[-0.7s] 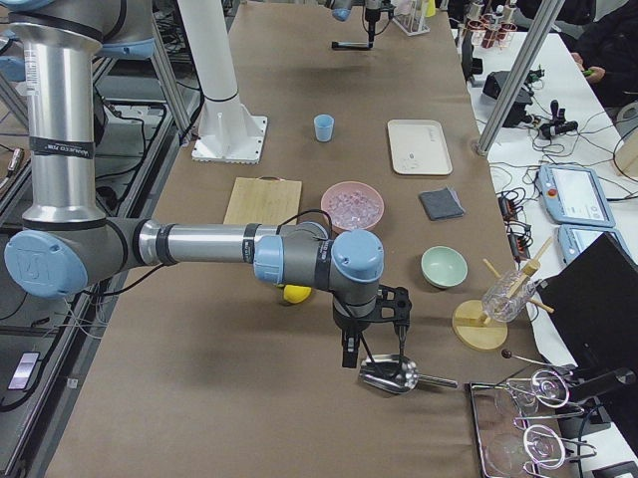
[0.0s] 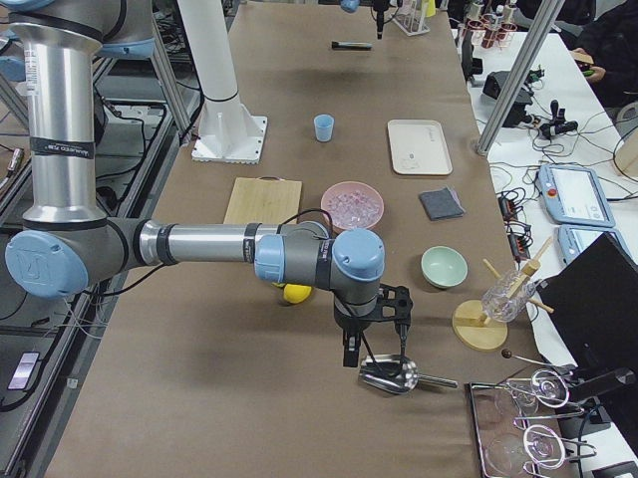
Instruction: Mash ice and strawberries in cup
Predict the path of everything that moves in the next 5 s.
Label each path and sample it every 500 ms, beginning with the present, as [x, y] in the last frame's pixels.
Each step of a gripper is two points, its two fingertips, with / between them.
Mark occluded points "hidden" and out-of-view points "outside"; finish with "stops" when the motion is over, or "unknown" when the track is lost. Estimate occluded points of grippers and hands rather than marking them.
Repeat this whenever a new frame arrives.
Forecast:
robot's left gripper: [379, 29]/[379, 37] [381, 15]/[380, 21] [379, 6]/[380, 13] outside outside outside outside outside stops

